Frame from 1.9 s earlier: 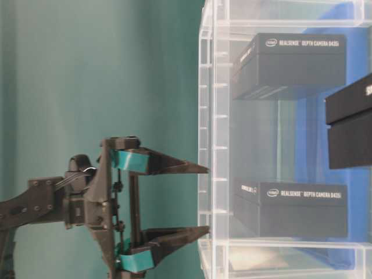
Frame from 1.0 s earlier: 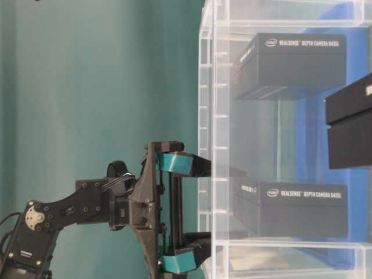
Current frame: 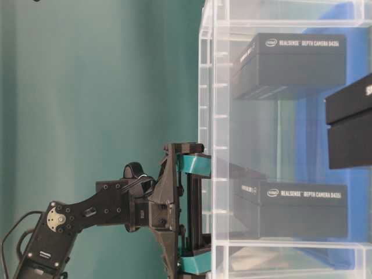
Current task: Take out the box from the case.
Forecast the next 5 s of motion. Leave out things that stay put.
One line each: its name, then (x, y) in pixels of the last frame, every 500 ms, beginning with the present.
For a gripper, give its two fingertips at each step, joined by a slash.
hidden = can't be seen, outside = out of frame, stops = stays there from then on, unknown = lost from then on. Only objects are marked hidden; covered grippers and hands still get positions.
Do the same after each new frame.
black RealSense camera box: (285, 207) (275, 208) (265, 209) (256, 210) (179, 217) (113, 226) (97, 226) (94, 226) (94, 226) (93, 229) (92, 252)
left gripper: (267, 177)/(268, 235) (258, 180)/(258, 235) (249, 183)/(249, 235) (240, 185)/(239, 234) (156, 189)/(153, 241) (98, 198)/(92, 255) (81, 199)/(74, 256) (78, 199)/(71, 256) (78, 199)/(71, 256) (77, 199)/(69, 259) (67, 218)/(60, 272)

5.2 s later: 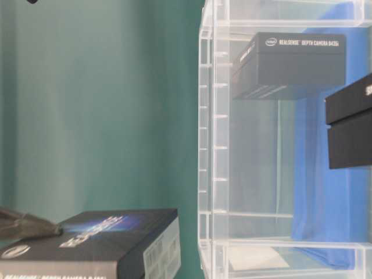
black RealSense camera box: (92, 264) (81, 276) (149, 276) (254, 277) (324, 277) (355, 275) stops
left gripper: (62, 230)/(55, 278) (38, 269)/(32, 278) (110, 276)/(102, 278) (219, 277)/(211, 278) (311, 278)/(302, 278) (364, 278)/(356, 278) (350, 278)/(344, 278) (288, 278)/(282, 278) (122, 278)/(116, 278) outside outside

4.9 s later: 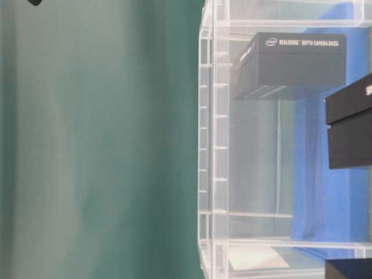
right gripper: outside outside outside outside outside outside outside (177, 6)/(179, 0) (181, 41)/(183, 18) (186, 83)/(189, 40) (188, 99)/(191, 48)

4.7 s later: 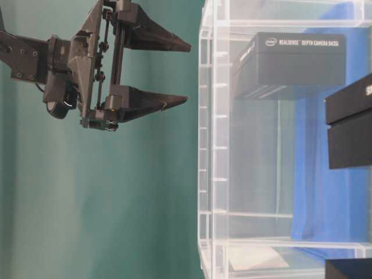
right gripper: (188, 99)/(191, 48) (188, 99)/(191, 48) (188, 99)/(191, 48) (188, 99)/(191, 48) (198, 99)/(200, 48) (213, 100)/(215, 49) (229, 101)/(230, 50) (247, 97)/(249, 47) (261, 96)/(262, 46) (264, 93)/(265, 48) (264, 91)/(264, 53)

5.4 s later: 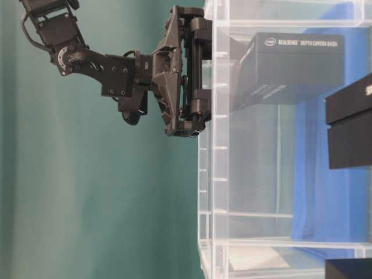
black RealSense camera box: (285, 69) (250, 62) (188, 53) (156, 49) (145, 48) (145, 48) (145, 47) (143, 40) (139, 29) (128, 9) (132, 2)
right gripper: (263, 94)/(264, 56) (221, 91)/(222, 51) (161, 84)/(163, 39) (130, 81)/(133, 35) (120, 79)/(123, 33) (120, 79)/(123, 33) (120, 78)/(122, 32) (114, 74)/(117, 24) (103, 62)/(107, 7) (86, 29)/(90, 1) (88, 12)/(93, 0)

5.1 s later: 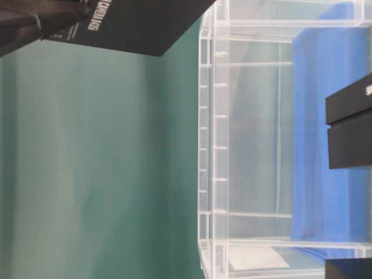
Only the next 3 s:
black RealSense camera box: (135, 1) (199, 2) hidden hidden hidden hidden hidden
right gripper: (91, 10)/(96, 0) (162, 21)/(167, 0) (233, 17)/(235, 0) (302, 8)/(304, 0) (371, 0)/(371, 0) (362, 0)/(361, 0) (355, 0)/(352, 0)

